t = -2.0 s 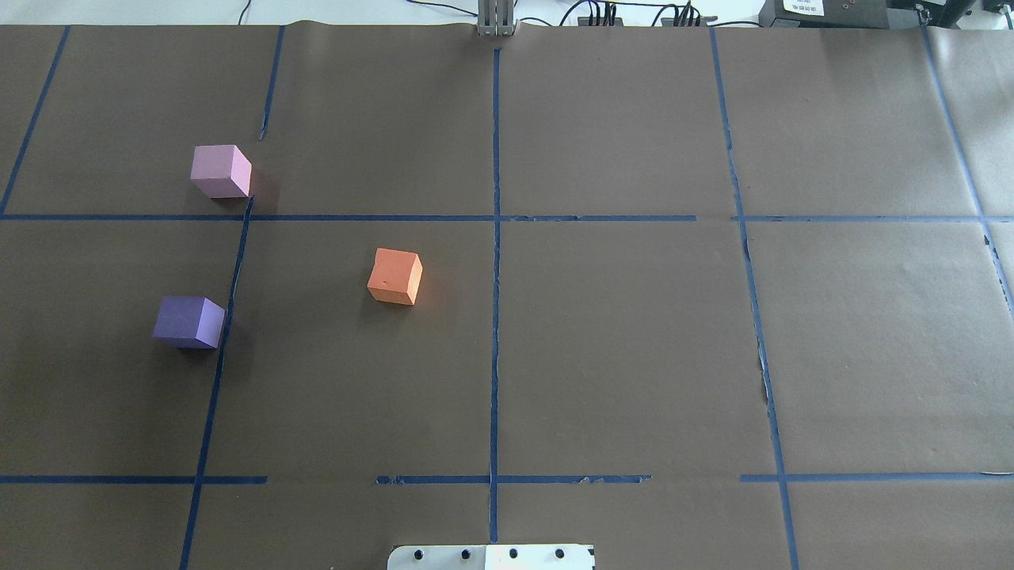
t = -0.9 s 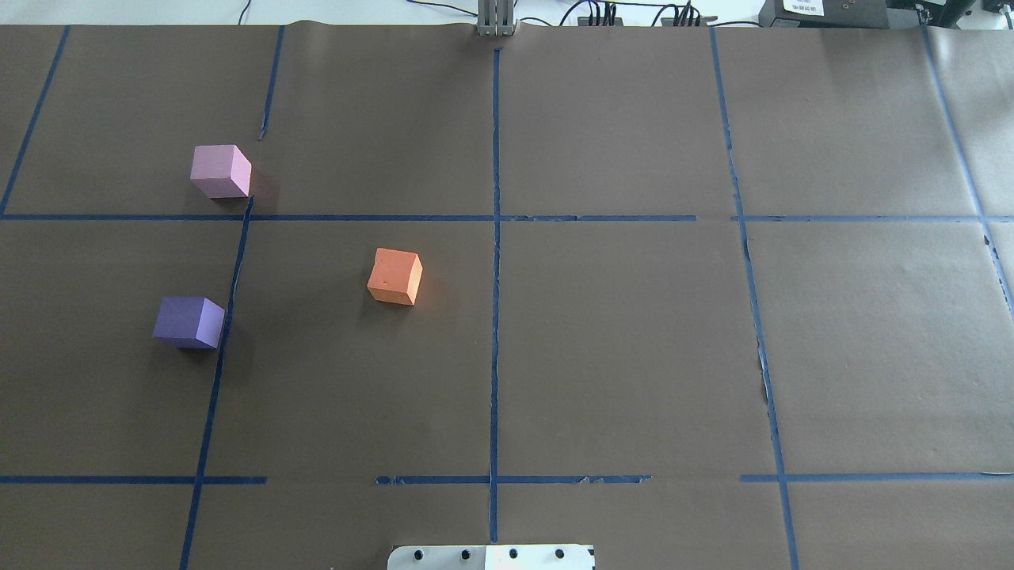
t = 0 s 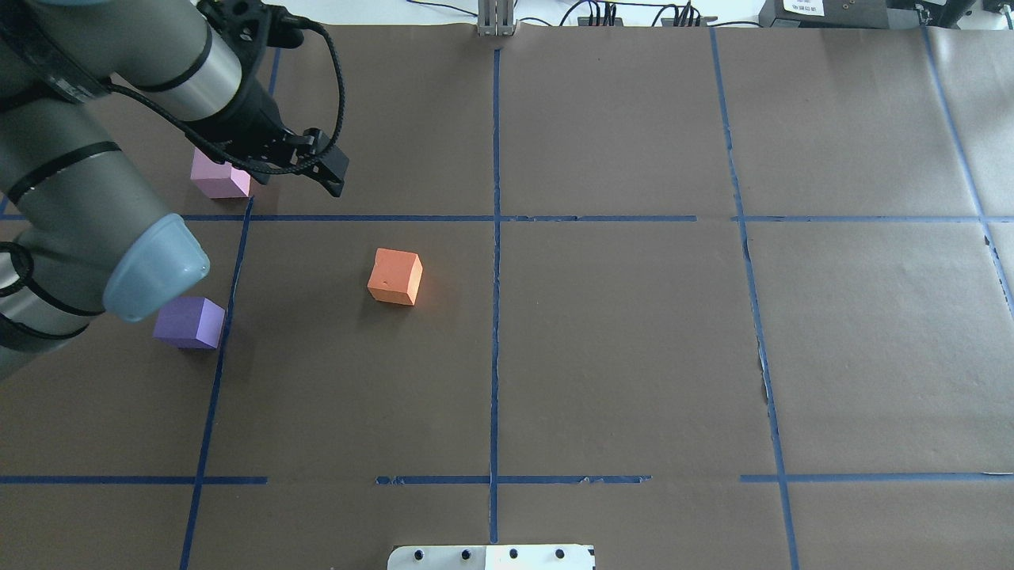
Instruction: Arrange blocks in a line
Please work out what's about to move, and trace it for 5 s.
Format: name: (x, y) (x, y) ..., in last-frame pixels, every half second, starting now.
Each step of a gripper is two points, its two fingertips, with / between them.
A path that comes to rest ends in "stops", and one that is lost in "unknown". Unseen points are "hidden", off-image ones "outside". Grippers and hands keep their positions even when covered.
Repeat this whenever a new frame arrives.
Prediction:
orange block: (395, 275) (395, 275) (395, 275) (395, 275) (395, 275) (395, 275) (375, 261) (345, 239) (302, 222) (234, 224) (215, 240)
robot's left gripper: (270, 178)/(336, 190) (327, 227)/(389, 235) (347, 239)/(407, 246) (360, 254)/(418, 261) (367, 266)/(424, 273) (370, 276)/(426, 285) (379, 276)/(418, 282) (365, 245)/(399, 248) (283, 222)/(318, 224) (218, 228)/(252, 230) (201, 243)/(234, 245)

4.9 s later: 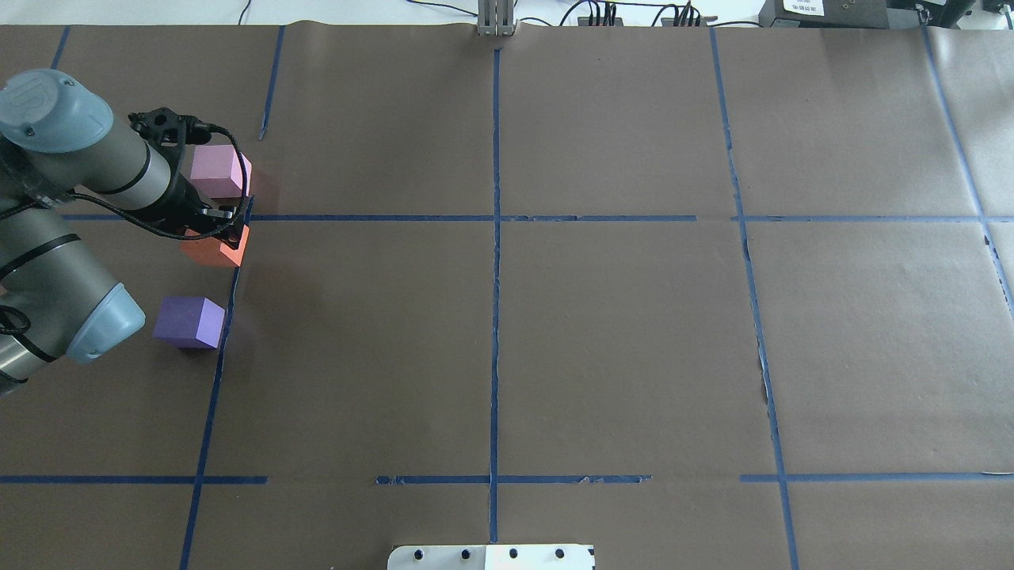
robot's left gripper: (202, 241)/(235, 244) (198, 247)/(231, 250) (193, 247)/(226, 249) (188, 244)/(220, 247) (173, 239)/(221, 244) (162, 214)/(220, 220) (115, 144)/(178, 152) outside/(45, 111) outside outside outside

